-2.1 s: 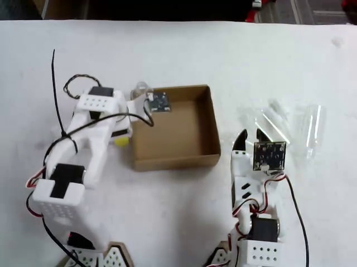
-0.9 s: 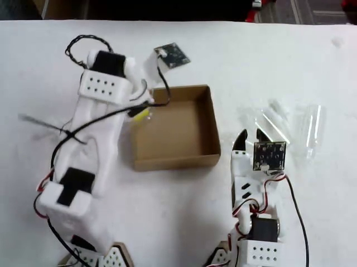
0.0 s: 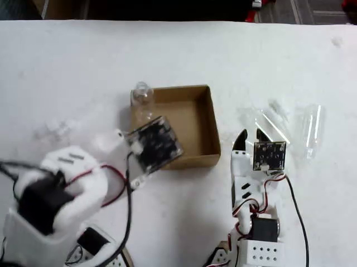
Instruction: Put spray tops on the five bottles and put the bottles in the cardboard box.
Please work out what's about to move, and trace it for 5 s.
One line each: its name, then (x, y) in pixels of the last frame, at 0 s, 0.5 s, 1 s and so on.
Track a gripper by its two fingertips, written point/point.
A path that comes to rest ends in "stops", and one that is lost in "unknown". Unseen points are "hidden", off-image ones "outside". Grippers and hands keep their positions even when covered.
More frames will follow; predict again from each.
clear plastic bottle: hidden (156, 126) (163, 92) (167, 94) (170, 96) (172, 96) (174, 97) stops
left gripper: (120, 139)/(133, 150) (155, 100)/(170, 110) (159, 67)/(173, 74) (164, 70)/(177, 76) (168, 73)/(180, 78) (170, 73)/(183, 79) (169, 72)/(192, 80) (168, 58)/(194, 66) (144, 68)/(176, 75) (109, 101)/(134, 110) (74, 134)/(92, 145)

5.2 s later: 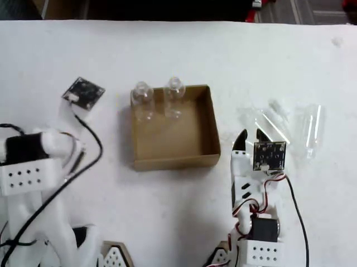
white spray top: hidden hidden hidden (65, 165) hidden hidden hidden hidden (66, 161) (67, 160) (69, 158)
white spray top: hidden hidden hidden (67, 126) hidden hidden hidden hidden (84, 115) stops
left gripper: (60, 147)/(75, 160) (60, 154)/(77, 165) (60, 161)/(80, 171) (61, 163)/(81, 173) (66, 152)/(80, 160) (71, 140)/(79, 146) (73, 135)/(89, 144) (64, 147)/(90, 161) (52, 165)/(80, 182) (55, 164)/(80, 178) (60, 159)/(80, 170)

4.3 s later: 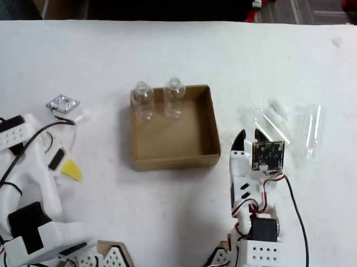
white spray top: (66, 161) (68, 159) (71, 157) (79, 143) (94, 136) (103, 133) stops
white spray top: (84, 115) (84, 115) (84, 115) (96, 106) (97, 104) (98, 103) (98, 103) (96, 105) (90, 106) (86, 107) (85, 107)
left gripper: (52, 165)/(80, 181) (58, 161)/(80, 173) (64, 157)/(80, 165) (77, 133)/(89, 140) (88, 130)/(102, 138) (88, 106)/(105, 113) (93, 98)/(106, 103) (97, 100)/(105, 104) (86, 105)/(93, 109) (78, 122)/(86, 126) (75, 135)/(92, 141)

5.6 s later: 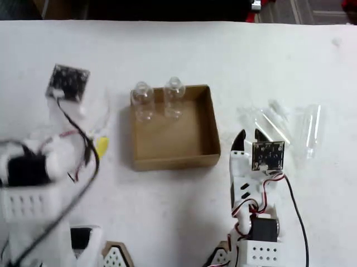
clear plastic bottle: (266, 127) (266, 127) (266, 127) (266, 127) (266, 127) (266, 127) (264, 126) (263, 126) (269, 114) hidden hidden
left gripper: (78, 138)/(106, 139) (91, 133)/(120, 135) (92, 133)/(121, 134) (93, 132)/(122, 133) (93, 131)/(122, 133) (93, 130)/(122, 131) (90, 130)/(119, 131) stops
right gripper: (244, 129)/(257, 129) (245, 126)/(257, 126) (247, 117)/(262, 114) (249, 107)/(266, 103) (249, 105)/(268, 98) (246, 113)/(265, 103) (246, 117)/(262, 108) (247, 116)/(258, 108) (255, 99)/(265, 92) (263, 92)/(273, 86) (242, 91)/(255, 88)

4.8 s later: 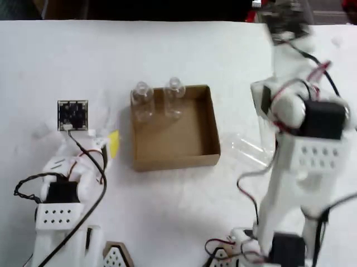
clear plastic bottle: hidden (219, 122) (207, 104) (198, 100) (201, 98) (200, 94) (198, 94) (199, 97) stops
right gripper: (264, 96)/(277, 91) (209, 85)/(224, 83) (197, 79)/(210, 77) (189, 78)/(201, 76) (193, 77)/(205, 74) (192, 73)/(204, 71) (191, 73)/(202, 71) (193, 73)/(208, 69) (198, 65)/(217, 60) (225, 85)/(246, 82) (239, 116)/(260, 112)

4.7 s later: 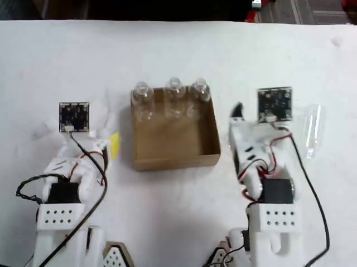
clear plastic bottle: (249, 150) (249, 150) (249, 150) (249, 150) (252, 151) (267, 152) (267, 152) (267, 151) (267, 149) (266, 149) hidden
right gripper: (240, 102)/(263, 101) (239, 126)/(259, 120) (237, 146)/(255, 135) (234, 149)/(250, 137) (242, 149)/(257, 137) (258, 152)/(274, 140) (249, 146)/(266, 134) (247, 145)/(262, 133) (247, 145)/(259, 135) (243, 141)/(252, 132) (230, 132)/(240, 124)

